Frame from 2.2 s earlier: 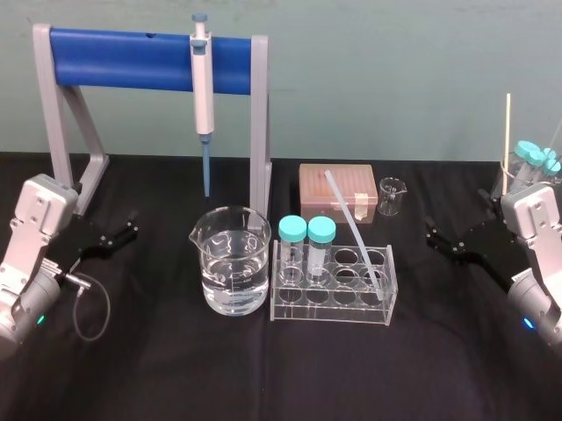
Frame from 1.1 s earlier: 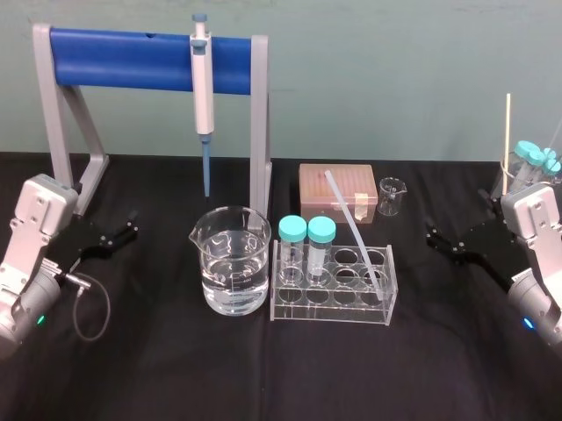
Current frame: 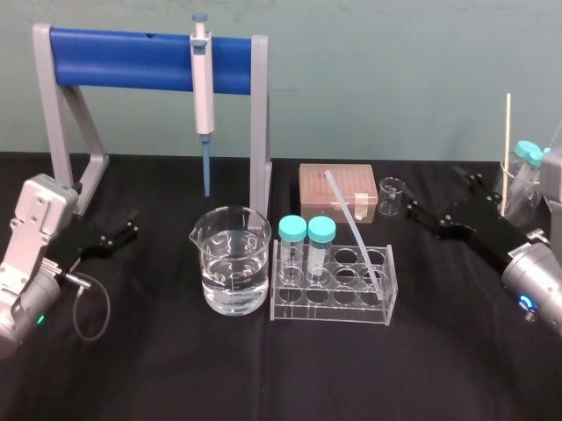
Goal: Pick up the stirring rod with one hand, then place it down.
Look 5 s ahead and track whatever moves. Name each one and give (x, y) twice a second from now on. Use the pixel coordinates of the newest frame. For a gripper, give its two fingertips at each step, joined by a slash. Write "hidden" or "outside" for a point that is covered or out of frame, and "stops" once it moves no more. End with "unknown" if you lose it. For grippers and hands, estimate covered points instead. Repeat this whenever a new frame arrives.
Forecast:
robot's right gripper: (402, 190)/(448, 171) (365, 195)/(406, 168) (341, 205)/(379, 173) (331, 201)/(369, 171) (326, 198)/(364, 168) (318, 200)/(355, 171) (318, 205)/(354, 176) (319, 205)/(355, 176) (327, 197)/(347, 182) (338, 192)/(342, 189) (338, 192)/(342, 189)

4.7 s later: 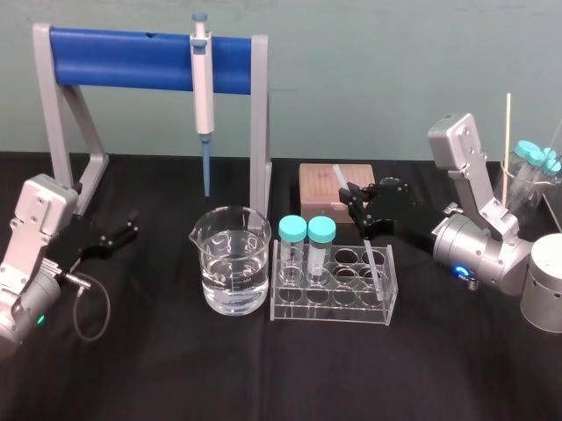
translucent white stirring rod: (363, 232) (364, 230) (364, 216) (378, 171) (391, 149) (404, 142) (417, 135) (415, 138) stops
robot's right gripper: (338, 192)/(342, 189) (340, 190)/(343, 187) (347, 173)/(350, 171) (365, 134)/(369, 132) (399, 83)/(403, 80) (411, 86)/(415, 84) (411, 90)/(415, 88) (408, 93)/(412, 91) stops

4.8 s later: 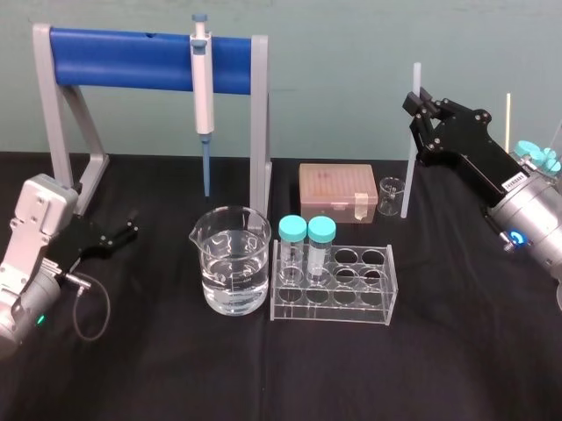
translucent white stirring rod: (413, 140) (412, 139) (404, 143) (392, 149) (385, 163) (381, 178) (377, 193) (374, 204) (373, 213) (371, 219) (372, 226)
robot's right gripper: (406, 95)/(410, 93) (405, 94)/(409, 92) (399, 97)/(403, 95) (383, 102)/(387, 99) (371, 129)/(375, 127) (369, 145)/(373, 142) (367, 153)/(371, 151) (363, 165)/(366, 163) (361, 174)/(365, 172) (360, 180)/(363, 178) (360, 187)/(364, 185)

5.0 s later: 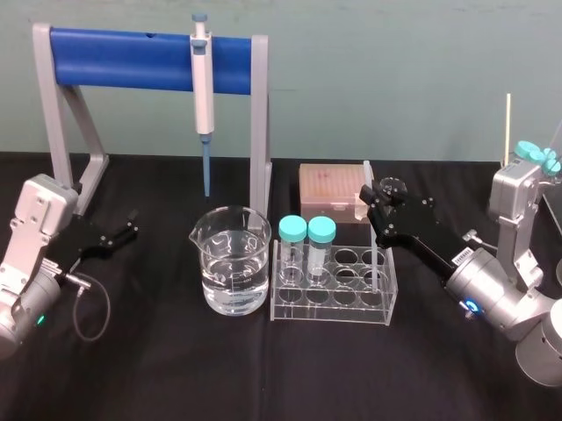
translucent white stirring rod: (372, 226) (367, 228) (363, 230) stops
robot's right gripper: (360, 187)/(364, 185) (360, 188)/(364, 186) (350, 190)/(368, 179) (341, 196)/(377, 174) (339, 198)/(379, 173) (408, 148)/(458, 132) (432, 190)/(482, 183) (428, 195)/(477, 187) stops

